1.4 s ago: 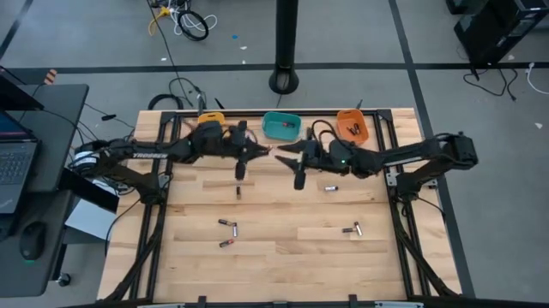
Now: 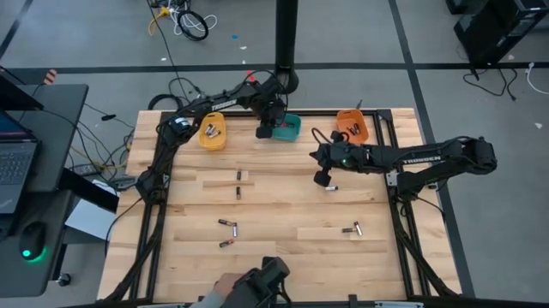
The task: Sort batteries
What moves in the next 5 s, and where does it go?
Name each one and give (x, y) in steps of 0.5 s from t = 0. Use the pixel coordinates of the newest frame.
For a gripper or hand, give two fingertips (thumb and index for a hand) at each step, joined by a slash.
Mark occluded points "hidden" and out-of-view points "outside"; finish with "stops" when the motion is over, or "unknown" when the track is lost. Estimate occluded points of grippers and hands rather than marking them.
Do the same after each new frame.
hand on the left: (245, 286)/(248, 275) (241, 290)/(244, 279) (237, 294)/(239, 283) (247, 298)/(256, 288) (271, 303)/(281, 296) outside outside outside outside outside outside
robot's left gripper: (274, 125)/(274, 127) (272, 124)/(272, 127) (275, 116)/(275, 119) (289, 116)/(289, 116) (315, 108)/(315, 108) (311, 121)/(311, 121) (270, 150)/(270, 150) (239, 194)/(239, 194) (221, 219)/(221, 220) (221, 218)/(221, 227) (224, 218)/(224, 227)
robot's right gripper: (310, 155)/(310, 155) (310, 154)/(310, 154) (312, 155)/(312, 154) (311, 165)/(311, 164) stops

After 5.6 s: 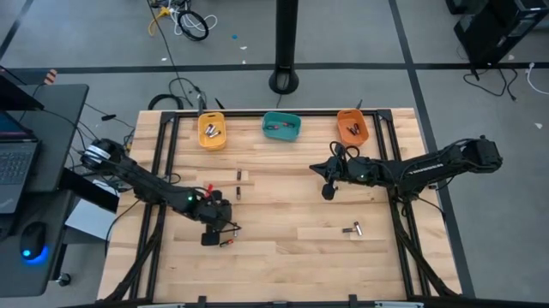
black and copper battery: (226, 222) hidden (259, 180) (262, 173) (265, 171) (270, 167) (270, 162) hidden hidden hidden hidden
robot's left gripper: (222, 224)/(222, 226) (234, 209)/(234, 212) (261, 179)/(261, 182) (264, 171)/(264, 173) (269, 170)/(269, 173) (271, 169)/(271, 172) (270, 161)/(272, 169) stops
robot's right gripper: (310, 167)/(310, 167) (309, 168)/(309, 167) (288, 168)/(288, 167) (267, 172)/(267, 164) (266, 172)/(266, 164) (266, 170)/(266, 166) (272, 157)/(272, 154) (331, 123)/(334, 121) (344, 122)/(347, 121) (344, 128)/(348, 127) (348, 127)/(355, 124)

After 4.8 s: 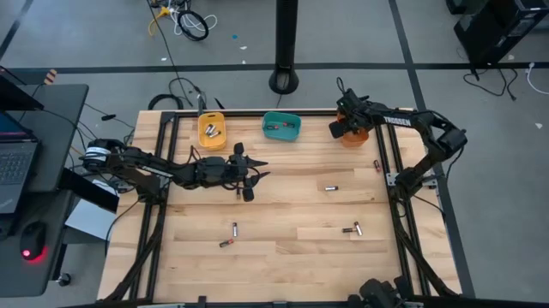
robot's left gripper: (268, 163)/(270, 172) (268, 163)/(270, 172) (268, 163)/(270, 172) (268, 163)/(270, 172) (268, 163)/(270, 172) (268, 163)/(270, 172) (268, 163)/(270, 172) (268, 162)/(270, 170) (262, 156)/(264, 161) stops
robot's right gripper: (345, 125)/(350, 123) (358, 147)/(364, 144) (371, 168)/(377, 164) (371, 166)/(377, 162) (374, 169)/(380, 165) (371, 171)/(375, 168) (365, 174)/(367, 172) (340, 168)/(342, 166) (294, 141)/(295, 139) (284, 130)/(286, 128) (286, 130)/(288, 127)

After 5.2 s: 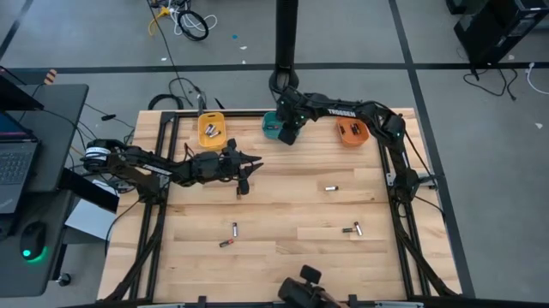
black and copper battery: hidden hidden hidden hidden hidden hidden hidden (293, 151) (295, 145) (300, 144) (308, 145)
robot's left gripper: (262, 158)/(264, 163) (263, 162)/(264, 167) (253, 167)/(254, 168) (238, 170)/(243, 173) (236, 171)/(242, 175) (246, 171)/(248, 173) (277, 162)/(278, 164) (293, 151)/(293, 153) (296, 142)/(296, 144) (305, 145)/(305, 147) (311, 146)/(311, 149)
robot's right gripper: (285, 131)/(287, 128) (288, 130)/(290, 126) (298, 143)/(299, 142) (304, 153)/(305, 153) (304, 152)/(304, 152) (307, 152)/(307, 152) (306, 162)/(306, 162) (304, 152)/(305, 150) stops

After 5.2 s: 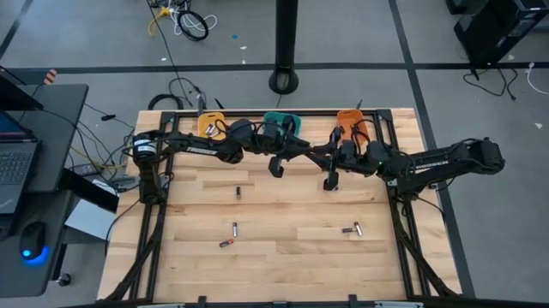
black and copper battery: (311, 145) (311, 144) hidden hidden hidden hidden hidden hidden hidden (352, 131) (352, 131)
robot's left gripper: (311, 147)/(311, 149) (312, 144)/(311, 150) (310, 135)/(309, 144) (307, 137)/(307, 145) (280, 137)/(281, 146) (264, 138)/(266, 147) (264, 140)/(266, 148) stops
robot's right gripper: (304, 152)/(305, 149) (304, 151)/(304, 148) (316, 136)/(317, 133) (344, 125)/(346, 124) (350, 134)/(352, 133) (348, 135)/(351, 133) (349, 135)/(354, 133) (345, 139)/(346, 138) (345, 187)/(346, 185) (358, 228)/(365, 224) (357, 239)/(365, 234)

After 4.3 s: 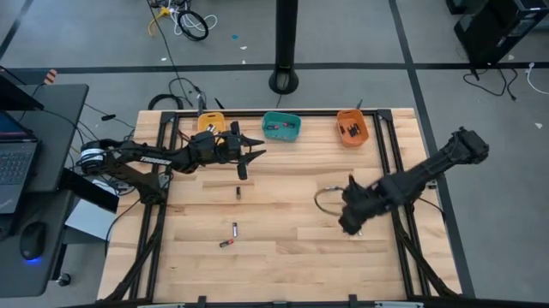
silver battery: (358, 228) hidden hidden hidden hidden hidden hidden (275, 171) (276, 173) (277, 174) (276, 169)
robot's left gripper: (265, 142)/(266, 150) (265, 144)/(267, 152) (265, 144)/(267, 152) (265, 144)/(267, 152) (264, 142)/(266, 150) (253, 146)/(255, 153) (257, 163)/(255, 171) (272, 167)/(269, 178) (279, 169)/(276, 181) (280, 173)/(279, 178) (279, 169)/(279, 173)
robot's right gripper: (354, 217)/(358, 214) (357, 239)/(365, 234) (358, 238)/(365, 234) (359, 234)/(366, 230) (365, 229)/(367, 227) (340, 201)/(342, 199) (281, 173)/(282, 170) (277, 175)/(277, 172) (277, 176)/(277, 173) (277, 177)/(277, 173) (277, 174)/(278, 166)

